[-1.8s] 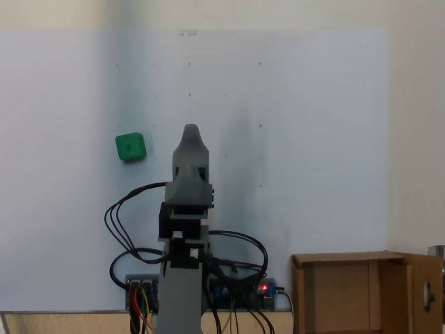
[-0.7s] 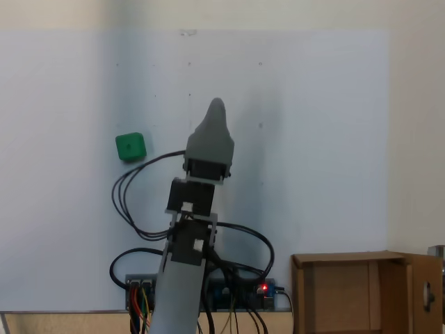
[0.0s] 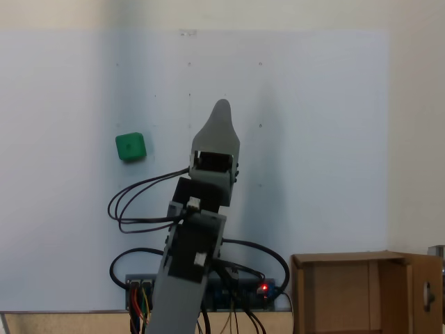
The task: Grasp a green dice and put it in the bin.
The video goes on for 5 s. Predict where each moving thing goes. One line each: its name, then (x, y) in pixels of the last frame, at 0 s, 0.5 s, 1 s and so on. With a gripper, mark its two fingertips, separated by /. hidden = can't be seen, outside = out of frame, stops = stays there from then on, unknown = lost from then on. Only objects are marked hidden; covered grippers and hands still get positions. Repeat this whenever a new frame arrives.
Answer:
gripper: (224, 97)/(223, 128) (205, 97)/(209, 138) (164, 116)/(180, 156) (136, 140)/(160, 177) (123, 148)/(142, 185) (135, 139)/(145, 179) (142, 130)/(142, 171) (123, 118)/(127, 160) (117, 119)/(122, 160) (122, 122)/(128, 161) (119, 118)/(124, 156)

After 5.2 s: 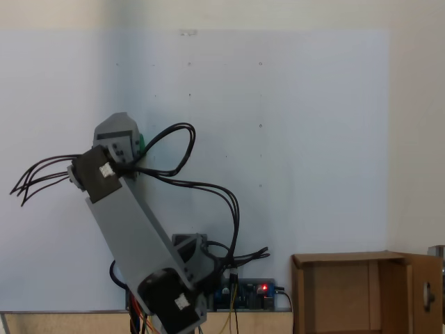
green dice: (131, 148) (131, 148) (131, 148) (131, 148) hidden hidden hidden hidden (274, 156) (341, 305) (333, 289)
gripper: (118, 117)/(124, 155) (118, 121)/(124, 158) (123, 123)/(129, 159) (125, 122)/(131, 157) (132, 131)/(136, 160) (135, 140)/(136, 157) (121, 94)/(119, 115) (156, 92)/(150, 113) (298, 143)/(282, 157) (363, 314)/(340, 312) (350, 288)/(331, 287)

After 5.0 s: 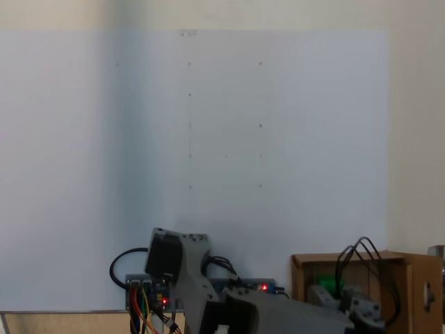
green dice: (332, 289) (350, 285) (358, 285) (366, 291) hidden (346, 321) stops
gripper: (349, 290)/(330, 290) (376, 287)/(356, 285) (387, 291)/(366, 289) (404, 297)/(366, 292) outside (422, 111)/(382, 121) (185, 53)/(186, 69) (155, 87)/(161, 110) (205, 83)/(202, 106) (192, 77)/(192, 90) (193, 86)/(193, 95)

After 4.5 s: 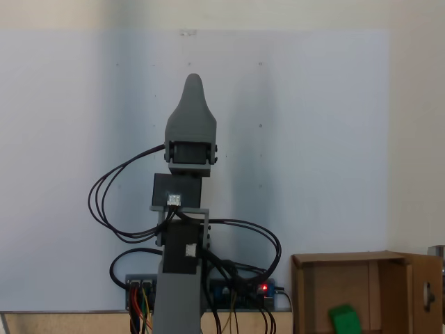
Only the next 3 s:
gripper: (192, 77)/(192, 90) (193, 86)/(193, 95) (192, 104)/(193, 103) (191, 128)/(191, 119) (189, 149)/(190, 130) stops

